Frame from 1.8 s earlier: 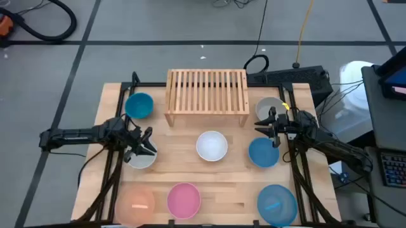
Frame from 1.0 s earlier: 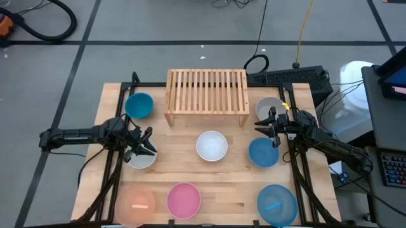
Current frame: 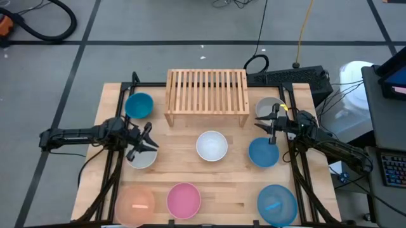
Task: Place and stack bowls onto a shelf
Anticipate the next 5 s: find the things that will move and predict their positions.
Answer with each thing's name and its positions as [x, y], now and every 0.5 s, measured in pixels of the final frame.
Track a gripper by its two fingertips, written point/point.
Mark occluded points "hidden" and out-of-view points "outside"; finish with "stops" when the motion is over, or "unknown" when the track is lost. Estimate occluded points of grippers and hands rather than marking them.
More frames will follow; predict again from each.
robot's left gripper: [159, 148]/[157, 151] [158, 136]/[157, 140] stops
robot's right gripper: [253, 125]/[254, 120] [254, 125]/[254, 120] [255, 122]/[255, 119] [267, 104]/[268, 101] [266, 92]/[268, 88] [268, 102]/[271, 99] [270, 117]/[271, 114] [264, 126]/[266, 122] [264, 123]/[265, 119] [264, 122]/[266, 119] [266, 125]/[267, 122]

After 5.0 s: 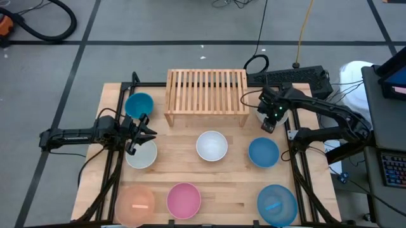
grey bowl: [271, 111] [272, 111] [273, 105] [272, 89] [260, 70] [235, 79] [229, 86] [227, 89] stops
robot's left gripper: [157, 135]/[156, 138] [157, 135]/[156, 138] [157, 135]/[156, 138] [157, 135]/[156, 138] [157, 135]/[156, 138] [157, 135]/[156, 138] [157, 135]/[156, 138] [155, 134]/[153, 137] [150, 128]/[148, 131] [140, 118]/[140, 121] [134, 130]/[135, 133]
robot's right gripper: [266, 125]/[267, 122] [265, 125]/[267, 122] [266, 122]/[266, 122] [271, 101]/[271, 101] [259, 85]/[259, 85] [235, 96]/[235, 96] [232, 104]/[232, 103] [230, 108]/[229, 104] [227, 102]/[227, 98] [239, 89]/[240, 84] [243, 87]/[243, 82]

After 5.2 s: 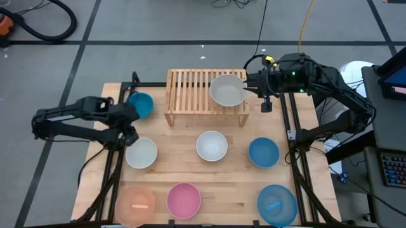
white bowl: [141, 153] [141, 153] [141, 153] [141, 153] [141, 153] [141, 153] [141, 153] [141, 154] [145, 151] [157, 121] [171, 98]
robot's left gripper: [136, 133]/[138, 136] [141, 135]/[142, 137] [150, 134]/[149, 137] [152, 138]/[150, 141] [153, 141]/[151, 144] [152, 141]/[150, 144] [153, 141]/[151, 144] [151, 142]/[150, 144] [149, 139]/[149, 139] [149, 103]/[150, 103] [168, 75]/[168, 75]
robot's right gripper: [243, 87]/[243, 82] [243, 87]/[243, 82] [243, 87]/[243, 82] [243, 87]/[243, 82] [243, 87]/[243, 82] [243, 87]/[243, 82] [243, 87]/[243, 82] [243, 87]/[243, 82] [245, 81]/[245, 76] [245, 77]/[245, 72] [246, 76]/[246, 71]

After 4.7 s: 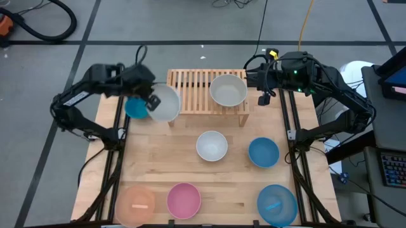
white bowl: [163, 103] [177, 95] [183, 91] [185, 89] stops
robot's left gripper: [154, 89]/[154, 89] [174, 75]/[174, 76] [178, 81]/[178, 82] [178, 78]/[178, 80] [178, 77]/[179, 79] [174, 71]/[175, 73] [156, 67]/[158, 69] [138, 66]/[140, 68] [132, 67]/[133, 70] stops
robot's right gripper: [245, 77]/[245, 71] [248, 76]/[248, 70] [253, 74]/[255, 69] [253, 74]/[255, 69] [253, 74]/[255, 69] [255, 76]/[256, 71] [275, 100]/[276, 95] [271, 121]/[271, 117] [269, 136]/[269, 133] [266, 141]/[267, 138] [262, 141]/[262, 138]

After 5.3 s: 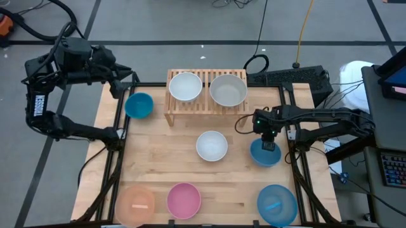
blue bowl: [265, 152] [264, 154] [264, 154] [261, 153] [255, 136] [247, 115] [223, 98] [212, 92] [205, 89] [199, 85] [197, 84]
robot's left gripper: [131, 69]/[133, 72] [131, 69]/[133, 71] [131, 69]/[133, 71] [132, 69]/[133, 71] [132, 69]/[133, 71] [132, 69]/[133, 72] [131, 71]/[132, 73] [130, 73]/[132, 75] [134, 73]/[135, 76] [152, 89]/[151, 92] [167, 97]/[166, 99]
robot's right gripper: [262, 141]/[262, 138] [260, 142]/[260, 138] [260, 142]/[260, 138] [261, 142]/[261, 141] [264, 123]/[264, 123] [253, 97]/[253, 97] [225, 80]/[225, 80] [208, 70]/[208, 70] [200, 72]/[200, 72] [203, 68]/[203, 68] [203, 68]/[203, 68]

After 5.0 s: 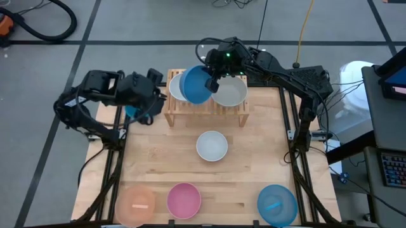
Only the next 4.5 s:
blue bowl: [197, 84] [208, 94] [216, 107] [224, 111] [228, 110] [227, 103] [221, 102] [217, 99] [214, 100] [212, 104]
robot's left gripper: [167, 97]/[166, 99] [168, 104]/[168, 105] [177, 112]/[176, 115] [188, 131]/[186, 135] [200, 129]/[198, 133] [209, 125]/[209, 130] [203, 115]/[206, 118] [197, 107]/[201, 109] [195, 103]/[199, 106] [195, 101]/[199, 103]
robot's right gripper: [203, 68]/[203, 68] [209, 76]/[209, 76] [213, 89]/[213, 89] [220, 95]/[220, 95] [231, 93]/[231, 93] [231, 87]/[231, 87] [227, 85]/[227, 85] [223, 81]/[223, 81] [218, 83]/[218, 83] [214, 86]/[214, 86]

